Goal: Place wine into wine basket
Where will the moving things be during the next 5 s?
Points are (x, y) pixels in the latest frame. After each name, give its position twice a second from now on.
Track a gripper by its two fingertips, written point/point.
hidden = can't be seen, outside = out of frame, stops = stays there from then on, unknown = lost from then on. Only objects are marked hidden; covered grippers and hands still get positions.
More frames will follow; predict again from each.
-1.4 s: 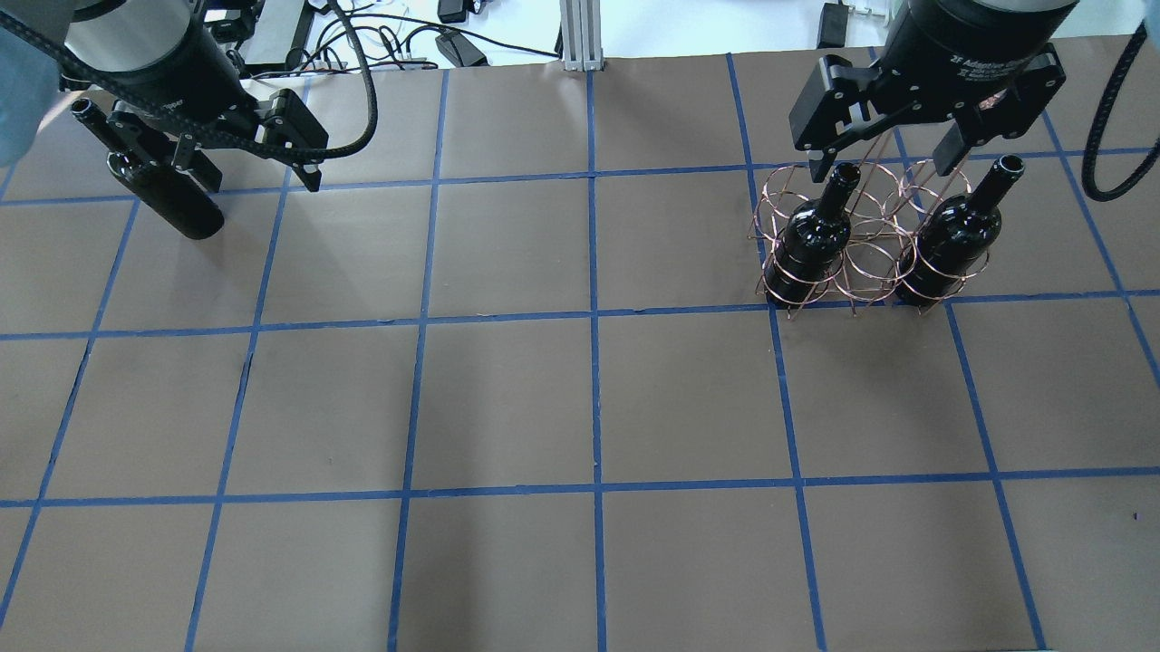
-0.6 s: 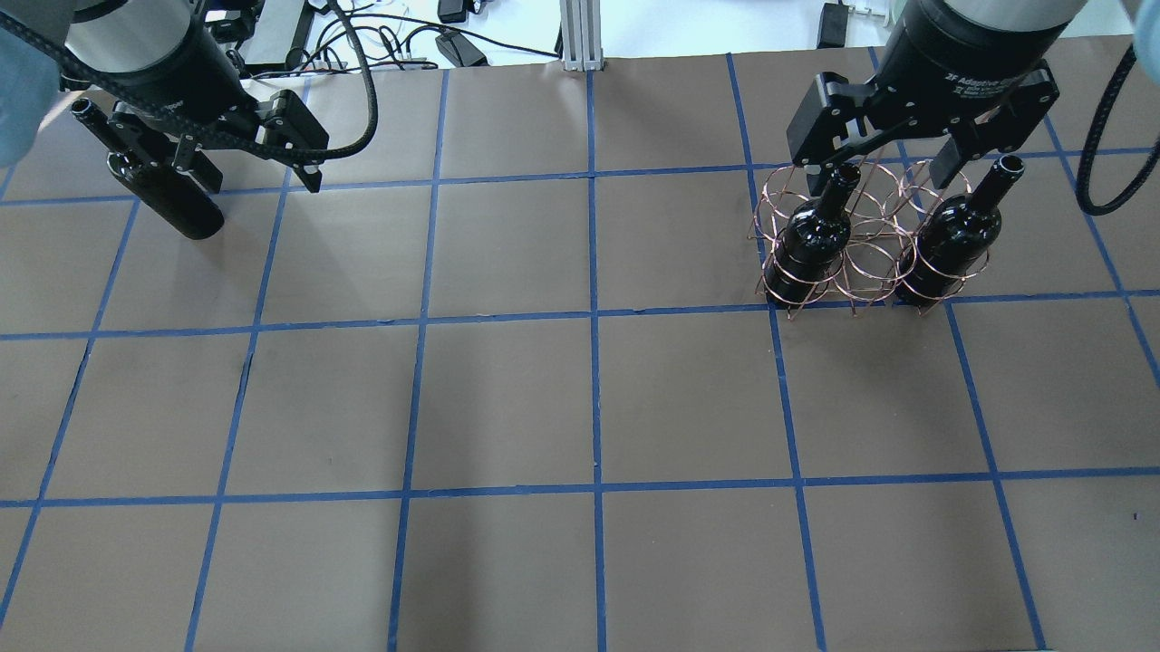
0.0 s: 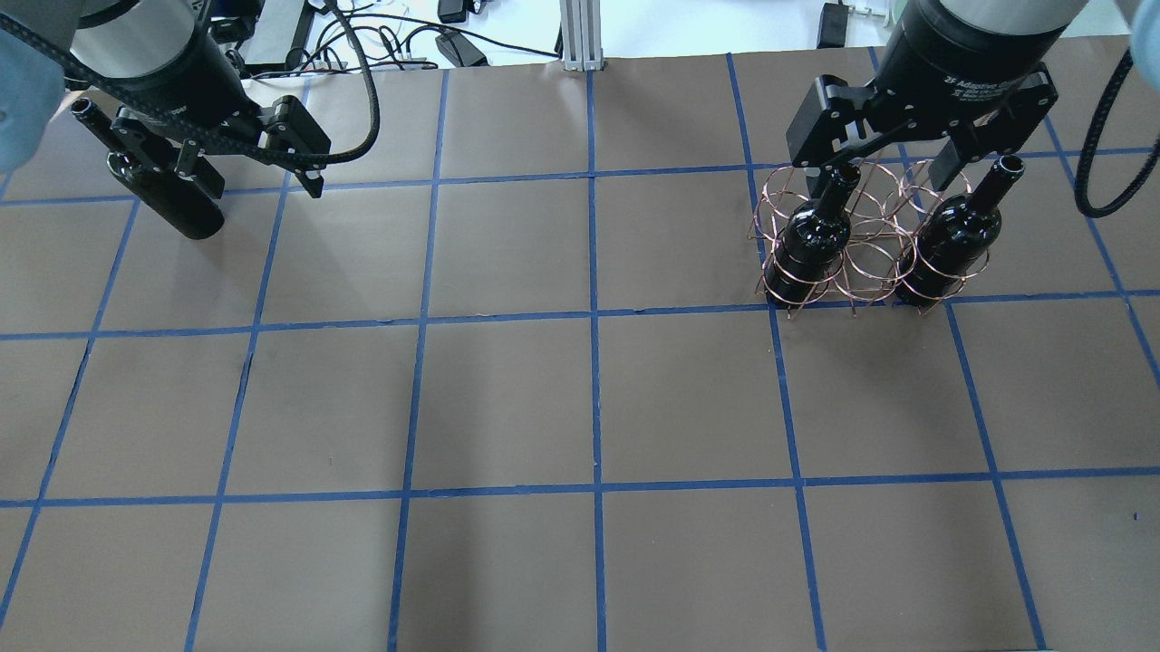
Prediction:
robot's left gripper: (225, 192)/(316, 190) (220, 194)/(310, 192) (116, 191)/(214, 194) (28, 141)/(118, 143) (18, 92)/(101, 97) (30, 101)/(105, 105) (68, 115)/(134, 115) (87, 124)/(132, 123) (85, 126)/(128, 125) (97, 132)/(121, 132) (92, 125)/(116, 124)

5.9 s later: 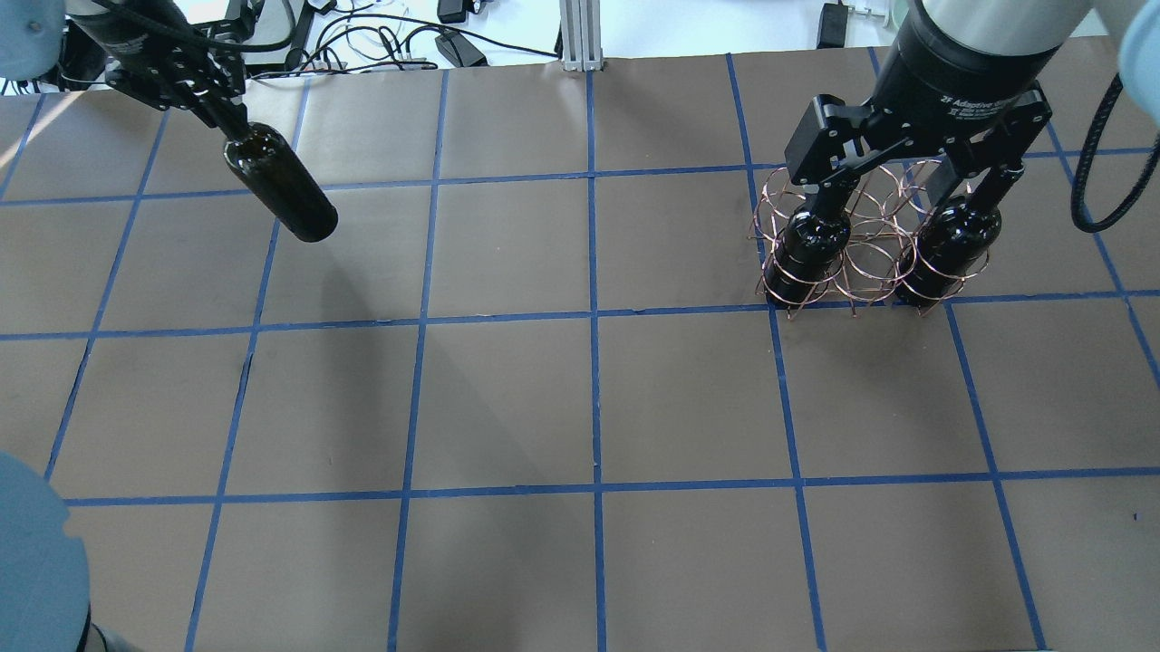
dark wine bottle: (274, 176) (391, 215) (475, 272) (469, 280) (473, 294) (483, 305) stops
robot's left gripper: (218, 122)/(245, 116) (349, 162)/(376, 157) (440, 225)/(468, 221) (438, 238)/(466, 235) (443, 251)/(471, 248) (457, 263)/(485, 260) (442, 260)/(490, 257) (400, 234)/(485, 224) (294, 152)/(381, 129) (156, 144)/(243, 124) (102, 162)/(196, 149)
robot's right gripper: (815, 202)/(928, 196) (815, 202)/(928, 196) (815, 202)/(928, 196) (816, 203)/(928, 196) (816, 203)/(928, 196) (816, 203)/(928, 196) (815, 203)/(928, 196) (816, 204)/(928, 196) (815, 205)/(927, 198) (784, 215)/(895, 209) (633, 247)/(737, 248)

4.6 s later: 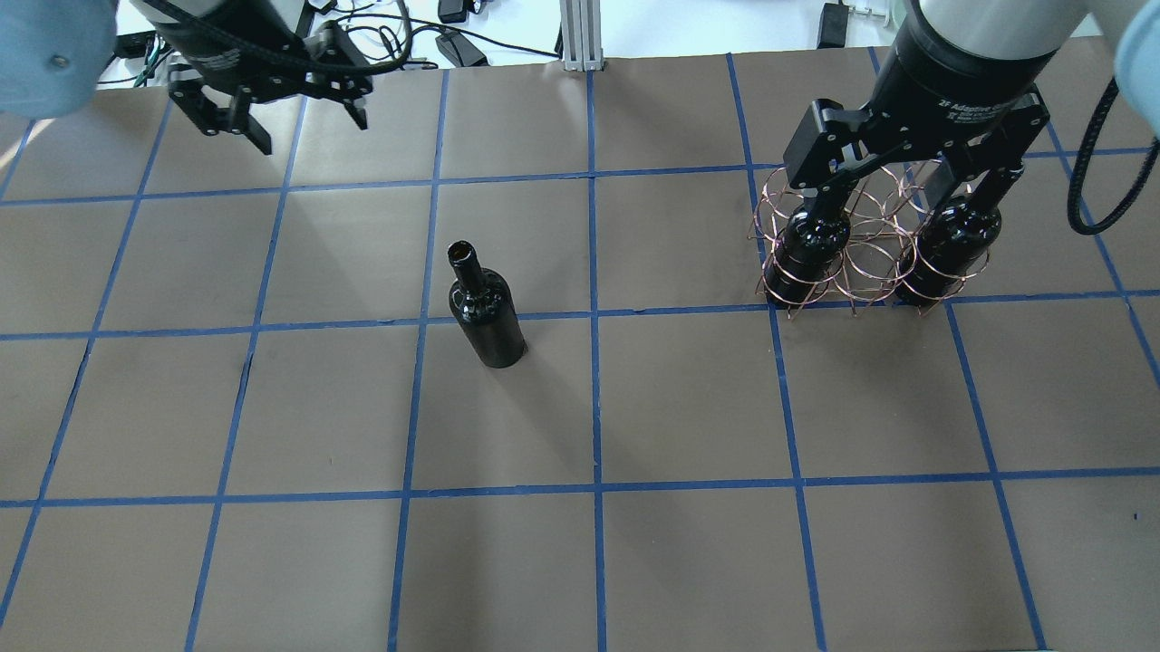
dark wine bottle: (486, 310) (486, 310) (486, 310) (486, 310) (486, 310) (486, 310) (486, 310) (486, 309) (521, 288) (556, 267) (693, 257)
robot's left gripper: (137, 147)/(225, 129) (101, 170)/(194, 157) (73, 185)/(166, 172) (67, 189)/(160, 175) (66, 191)/(159, 178) (67, 192)/(159, 178) (66, 193)/(159, 179) (68, 193)/(160, 180) (66, 192)/(159, 178) (107, 179)/(198, 163) (184, 168)/(273, 156)
robot's right gripper: (765, 218)/(877, 214) (588, 255)/(688, 257) (467, 252)/(556, 257) (452, 256)/(534, 266) (447, 248)/(525, 259) (448, 255)/(523, 266) (449, 260)/(521, 271) (461, 274)/(493, 279) (467, 268)/(496, 272) (526, 225)/(558, 228) (675, 184)/(711, 185)

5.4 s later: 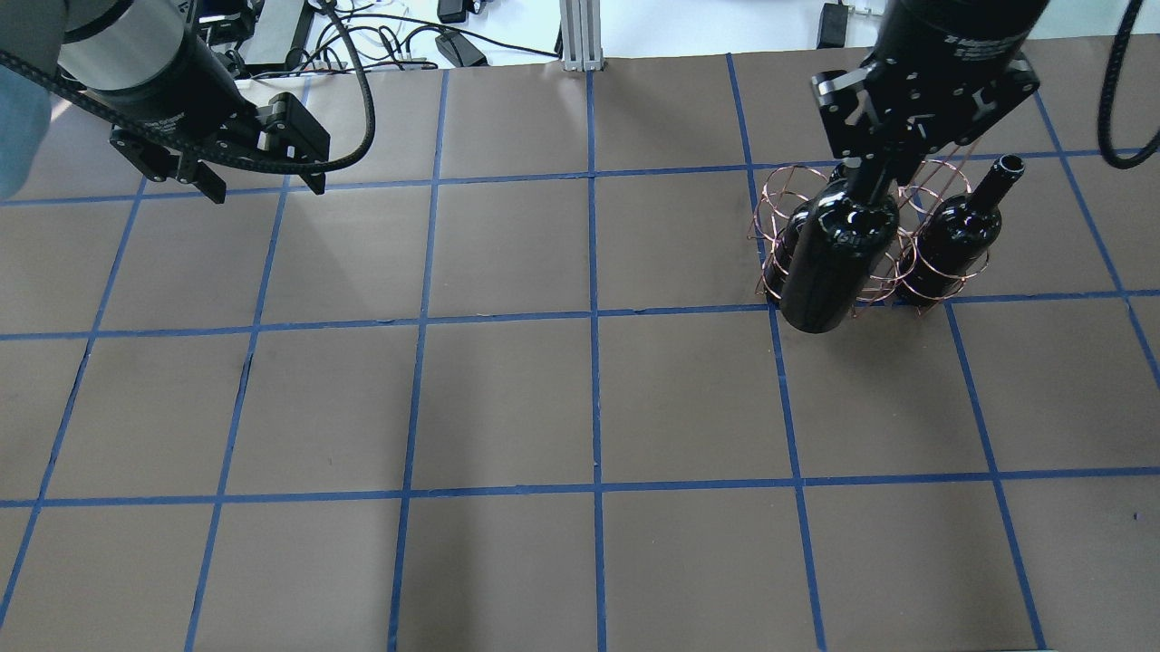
dark wine bottle: (839, 250) (862, 231) (884, 212) (906, 193) (908, 195) (908, 198) (904, 208) (898, 221) (892, 234) stops
robot's left gripper: (226, 195)/(317, 186) (213, 224)/(307, 220) (222, 229)/(315, 224) (234, 230)/(325, 224) stops
robot's right gripper: (853, 180)/(894, 176) (963, 161)/(1002, 154) (956, 142)/(992, 137) (947, 131)/(981, 127) (952, 135)/(987, 131) (949, 137)/(982, 132) (944, 141)/(976, 136) (930, 159)/(961, 155) (921, 176)/(951, 172) (922, 192)/(951, 189) (918, 200)/(947, 198)

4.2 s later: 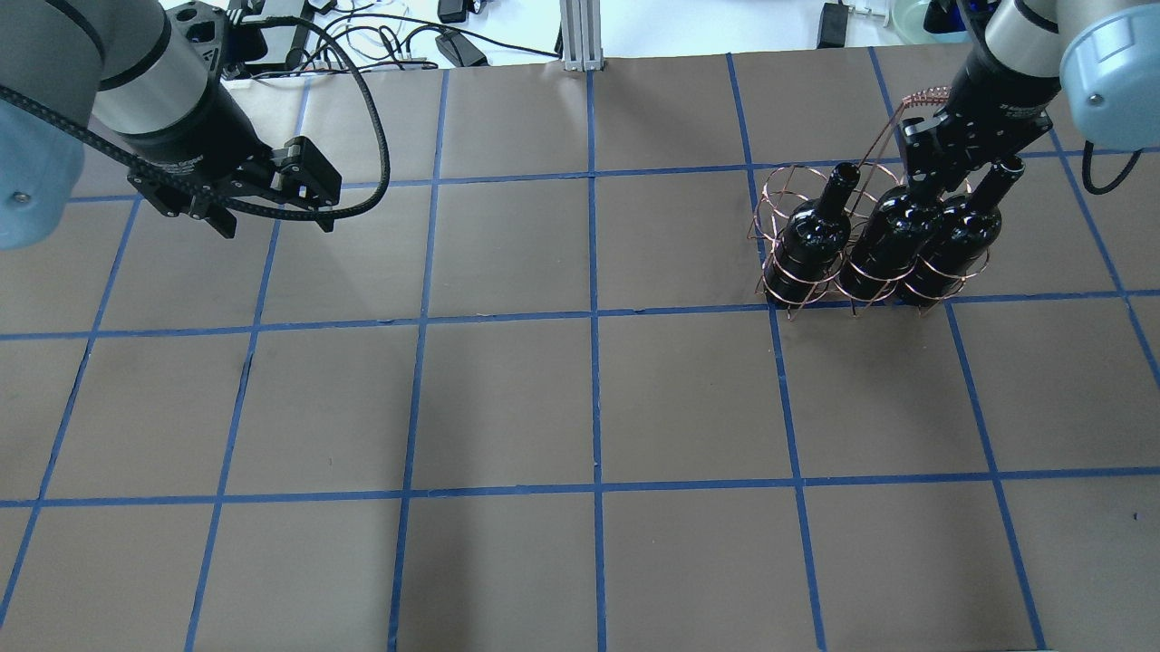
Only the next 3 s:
robot's right gripper: (923, 182)/(952, 179) (919, 198)/(948, 195) (917, 195)/(948, 194) (912, 144)/(1004, 146) (861, 147)/(972, 143) (812, 166)/(925, 160) (822, 185)/(936, 177)

